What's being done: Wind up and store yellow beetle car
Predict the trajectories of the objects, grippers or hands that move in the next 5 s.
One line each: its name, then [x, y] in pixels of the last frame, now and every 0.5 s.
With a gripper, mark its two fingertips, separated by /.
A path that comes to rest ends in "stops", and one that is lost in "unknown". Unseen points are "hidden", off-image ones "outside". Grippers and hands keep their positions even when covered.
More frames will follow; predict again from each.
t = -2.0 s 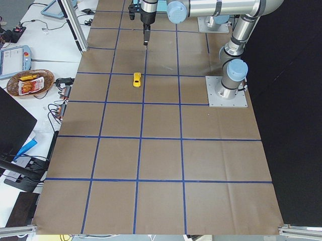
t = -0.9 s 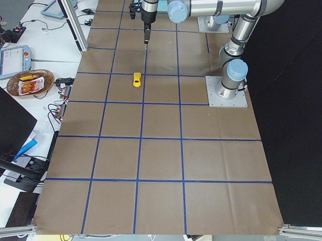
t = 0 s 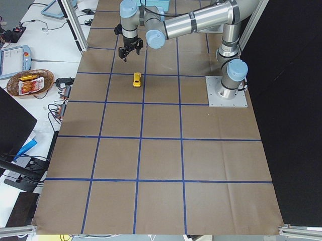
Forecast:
robot's left gripper: [126, 60]/[138, 54] [127, 64]/[141, 61] [129, 66]/[142, 62] [129, 70]/[142, 66] [125, 73]/[138, 72] [128, 75]/[141, 75] [130, 75]/[142, 75] [131, 76]/[143, 75] [133, 78]/[144, 77] [136, 79]/[142, 78] [135, 78]/[142, 78]

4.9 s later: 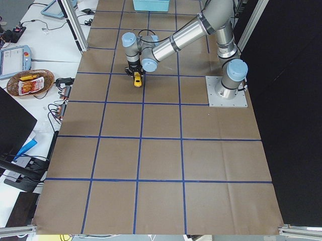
yellow beetle toy car: [137, 79] [137, 80] [137, 80] [137, 80] [137, 81] [137, 83] [136, 86] [136, 88] [136, 91] [136, 93] [136, 96]
robot's left gripper: [136, 79]/[142, 78] [135, 78]/[141, 78] [135, 79]/[141, 79] [135, 80]/[141, 79] [135, 80]/[141, 80] [135, 82]/[141, 82] [135, 85]/[141, 84] [134, 87]/[141, 87] [134, 90]/[140, 90] [134, 92]/[140, 92] [134, 95]/[140, 94]

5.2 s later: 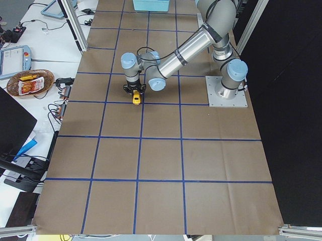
yellow beetle toy car: [136, 97] [137, 94] [137, 79] [138, 64] [137, 46] [137, 29] [137, 20] hidden hidden hidden hidden
robot's left gripper: [134, 96]/[141, 95] [132, 95]/[143, 94] [127, 91]/[141, 90] [125, 82]/[137, 76] [131, 58]/[139, 50] [141, 46]/[146, 36] [150, 46]/[152, 35] [152, 45]/[153, 35] [153, 46]/[153, 36] stops

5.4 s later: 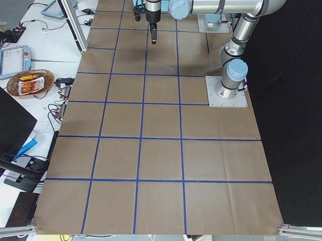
robot's right gripper: [153, 1]/outside [147, 4]/[137, 3] [145, 7]/[135, 7] [146, 11]/[136, 11] [145, 12]/[135, 12] [144, 14]/[135, 14] [142, 15]/[136, 15] [141, 13]/[136, 13] [141, 6]/[136, 5] outside outside

